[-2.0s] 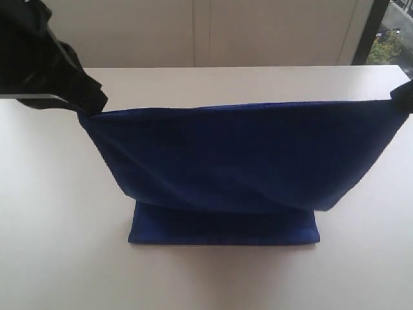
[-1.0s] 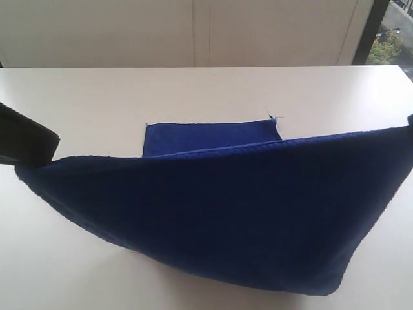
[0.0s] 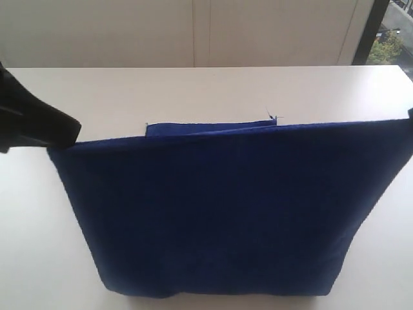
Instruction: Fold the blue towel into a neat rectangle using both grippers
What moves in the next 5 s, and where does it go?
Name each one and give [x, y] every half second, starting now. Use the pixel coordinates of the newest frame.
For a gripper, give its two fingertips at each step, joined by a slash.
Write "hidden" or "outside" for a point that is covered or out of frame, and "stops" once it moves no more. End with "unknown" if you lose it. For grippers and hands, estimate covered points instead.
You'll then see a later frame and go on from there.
blue towel: [226, 203] [230, 201] [226, 201] [219, 196] [219, 191] [219, 190] [218, 188] [217, 185] [216, 186] [214, 183] [213, 185]
robot's left gripper: [68, 128]/[72, 129] [90, 112]/[94, 113] [114, 107]/[118, 108] [133, 91]/[136, 91] [139, 101]/[142, 102] [141, 84]/[144, 85] [150, 97]/[153, 98] [146, 91]/[149, 91] [149, 100]/[151, 100] [143, 95]/[145, 96] [135, 92]/[148, 95]
robot's right gripper: outside [399, 109]/[400, 109] [360, 110]/[361, 110] [332, 106]/[332, 106] [313, 117]/[314, 117] [306, 97]/[306, 97] [300, 112]/[300, 112] [293, 103]/[294, 103] [290, 115]/[290, 115] [283, 108]/[283, 108] [281, 106]/[285, 106]

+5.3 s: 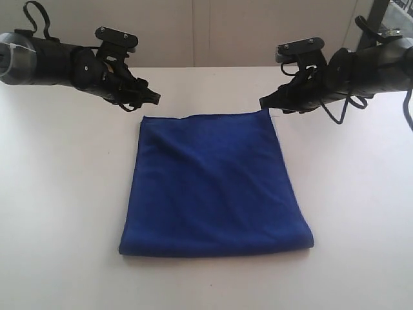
robot's left gripper: [126, 91]/[153, 95] [126, 92]/[128, 93] [137, 106]/[139, 106] [148, 143]/[150, 143] [148, 163]/[150, 163] [147, 162]/[149, 162] [140, 115]/[142, 115] [154, 189]/[157, 190] [147, 218]/[150, 218] [137, 243]/[139, 243] [135, 244]/[137, 244]
robot's right gripper: [276, 105]/[292, 102] [286, 107]/[287, 107] [271, 116]/[271, 116] [257, 126]/[257, 126] [256, 127]/[257, 127] [256, 126]/[257, 126] [272, 94]/[272, 94] [251, 180]/[251, 180] [248, 221]/[248, 221] [242, 239]/[242, 239] [242, 240]/[242, 240]

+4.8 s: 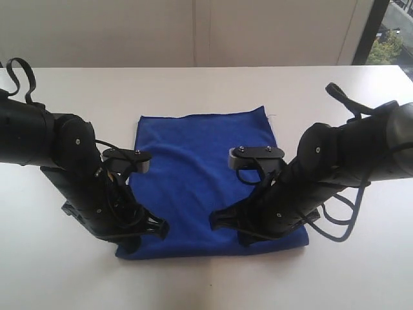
robot's left gripper: [136, 244]/[138, 245] [132, 245]/[134, 245] [131, 246]/[134, 246] [129, 246]/[131, 247] [125, 245]/[127, 246] [123, 242]/[126, 242] [111, 197]/[113, 199] [126, 223]/[127, 225] [125, 219]/[127, 230] [127, 222]/[132, 244] [124, 227]/[126, 251]
robot's right gripper: [242, 240]/[242, 240] [253, 241]/[253, 241] [297, 244]/[297, 244] [312, 243]/[312, 243] [309, 248]/[309, 248] [304, 245]/[304, 245] [332, 212]/[333, 212] [307, 219]/[307, 219] [301, 241]/[304, 224] [304, 259]/[304, 230] [299, 261]/[300, 232]

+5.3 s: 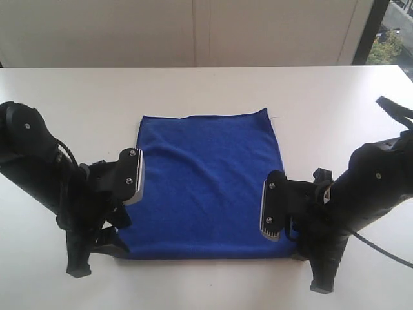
blue towel: [209, 189] [209, 189] [209, 189] [208, 190] [205, 199] [203, 196] [200, 185] [199, 175] [199, 166] [199, 158] [200, 160]
robot's left gripper: [126, 224]/[126, 255] [132, 223]/[130, 263] [131, 227]/[129, 268] [129, 249]/[129, 253] [122, 248]/[123, 251] [102, 239]/[103, 242] [106, 167]/[108, 169] [124, 140]/[127, 141] [124, 129]/[127, 131] [134, 115]/[136, 116] [139, 121]/[142, 122]
robot's right gripper: [297, 259]/[298, 231] [297, 250]/[299, 221] [297, 269]/[295, 239] [295, 261]/[294, 258] [302, 250]/[302, 249] [307, 236]/[307, 235] [278, 165]/[278, 165] [279, 143]/[280, 143] [268, 135]/[269, 134] [270, 127]/[270, 127] [263, 129]/[263, 128]

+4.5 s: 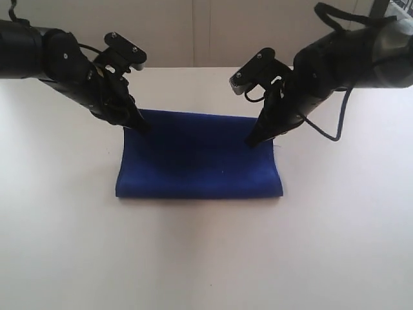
robot's left gripper: [134, 115]/[136, 116] [139, 121]/[142, 122] [131, 113]/[151, 124] [118, 149]/[120, 150] [44, 161]/[47, 161] [20, 162]/[23, 161] outside outside outside stops
robot's right gripper: [270, 127]/[270, 127] [263, 129]/[263, 128] [254, 124]/[267, 114] [288, 147]/[289, 147] [327, 176]/[327, 176] [359, 174]/[359, 174] [412, 156]/outside outside outside outside outside

